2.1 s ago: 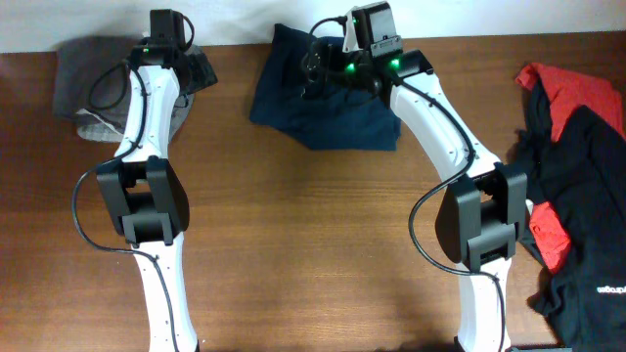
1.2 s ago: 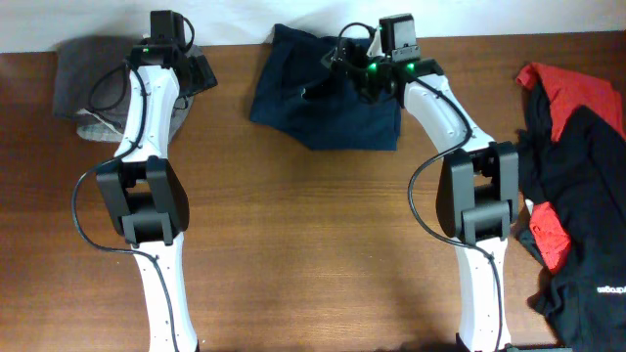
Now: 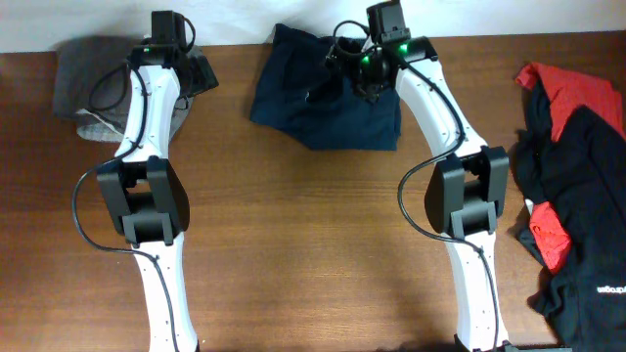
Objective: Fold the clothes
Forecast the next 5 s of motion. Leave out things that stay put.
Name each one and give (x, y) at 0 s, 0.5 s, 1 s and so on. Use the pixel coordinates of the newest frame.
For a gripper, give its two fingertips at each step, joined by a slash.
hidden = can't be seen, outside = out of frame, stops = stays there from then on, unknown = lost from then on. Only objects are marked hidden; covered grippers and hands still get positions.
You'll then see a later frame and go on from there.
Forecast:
navy blue folded garment: (330, 93) (330, 93) (330, 93) (330, 93) (330, 93) (330, 93) (330, 93) (336, 92) (353, 89) (391, 86) (434, 83)
robot's right gripper: (322, 64)/(352, 88) (306, 75)/(335, 99) (303, 80)/(330, 106) (312, 78)/(343, 101) (299, 79)/(331, 101) (296, 73)/(326, 96) (301, 81)/(325, 100) (326, 94)/(326, 95) (338, 73)/(338, 73) (375, 42)/(375, 42) (437, 29)/(437, 29)

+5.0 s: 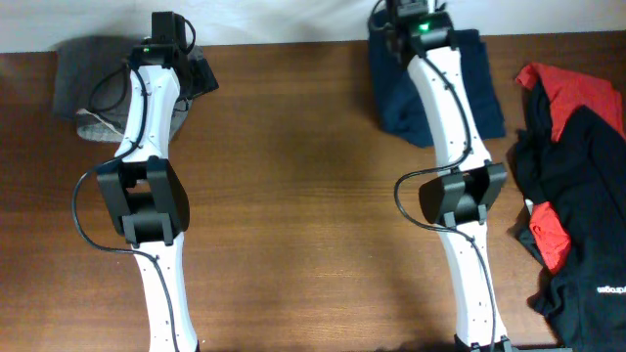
navy blue folded garment: (434, 83) (466, 82) (473, 84) (473, 87) (473, 87) (473, 87) (473, 87) (473, 87) (473, 87) (473, 87) (408, 86)
robot's left gripper: (167, 101)/(206, 84) (167, 101)/(206, 84) (167, 101)/(206, 84) (192, 92)/(230, 80) (321, 65)/(353, 71) (390, 59)/(426, 66) (414, 93)/(449, 98) (410, 102)/(444, 103) (427, 113)/(445, 112) (430, 110)/(432, 110) (345, 86)/(347, 85)
robot's right gripper: (437, 29)/(437, 29) (491, 37)/(491, 37) (519, 52)/(533, 55) (492, 48)/(539, 58) (507, 29)/(555, 49) (506, 56)/(556, 76) (497, 54)/(545, 75) stops

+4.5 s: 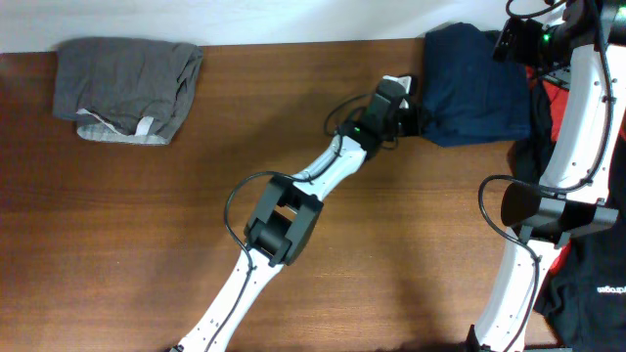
navy blue folded garment: (473, 87) (408, 86) (351, 87) (312, 93) (285, 102) (263, 110) (263, 110) (268, 109) (272, 109) (269, 95) (245, 70)
robot's left gripper: (430, 110)/(432, 110) (345, 86)/(347, 85) (304, 100)/(305, 99) (241, 102)/(243, 102) (201, 126)/(220, 121) (187, 92)/(228, 94) (200, 79)/(236, 92) (224, 99)/(254, 109) (250, 107)/(252, 107) (246, 77)/(247, 77) (221, 62)/(222, 63)
robot's right gripper: (495, 55)/(543, 75) (495, 55)/(543, 75) (492, 50)/(538, 71) (482, 55)/(526, 74) (475, 51)/(519, 70) (472, 50)/(516, 68) (468, 50)/(512, 69) stops

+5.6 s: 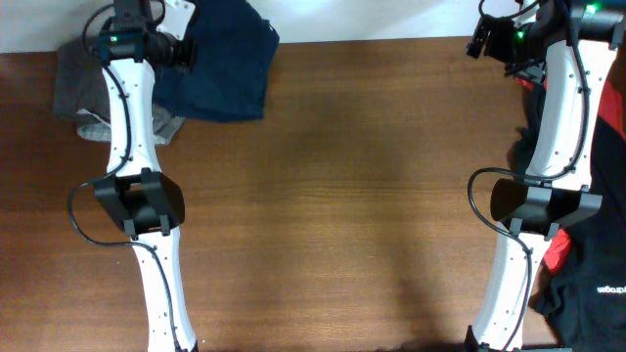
navy blue folded garment: (216, 59) (192, 56) (171, 58) (161, 55) (152, 53) (143, 52) (136, 57) (130, 63) (126, 65) stops
robot's left gripper: (194, 46)/(195, 47) (162, 44)/(163, 45) (145, 49)/(146, 49) (133, 36)/(135, 36) (118, 32)/(119, 32) (113, 32)/(115, 32) (102, 23)/(103, 24) (60, 30)/(99, 36) (64, 24)/(96, 27) (81, 24)/(109, 27) (84, 57)/(110, 57)

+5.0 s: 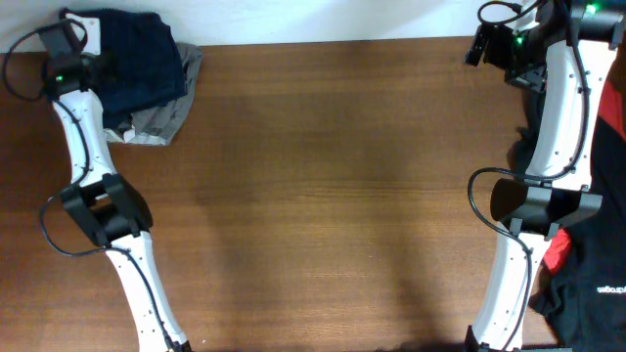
robot's left gripper: (84, 57)/(110, 57) (64, 54)/(90, 51) (50, 6)/(79, 4) (74, 31)/(99, 29) (86, 47)/(111, 45) (95, 44)/(122, 42) (109, 2)/(138, 4) (126, 27)/(152, 28) (136, 43)/(161, 44) (141, 39)/(168, 40) (136, 72)/(164, 68)

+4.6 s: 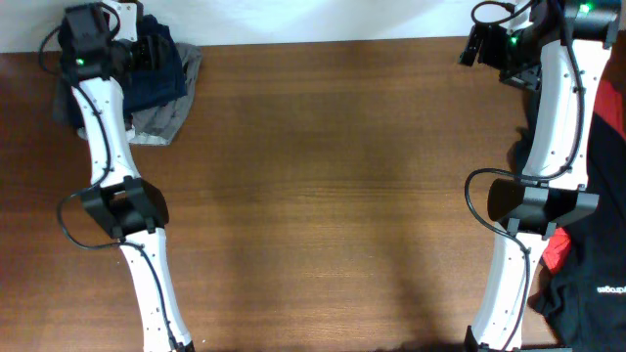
robot's left gripper: (141, 45)/(168, 45) (135, 78)/(163, 74) (149, 102)/(167, 99) (138, 91)/(151, 90) (82, 69)/(92, 66) (97, 102)/(106, 100) (66, 33)/(85, 30) (66, 9)/(84, 7) (87, 32)/(100, 29) (97, 47)/(110, 44) (133, 23)/(146, 22)
robot's right gripper: (459, 61)/(502, 79) (456, 61)/(500, 79) (454, 62)/(498, 78) (454, 63)/(499, 77) (454, 63)/(499, 77) (454, 63)/(499, 77) (454, 63)/(499, 77) (454, 63)/(498, 77) (445, 63)/(490, 76) (440, 64)/(484, 76) (439, 64)/(483, 76)

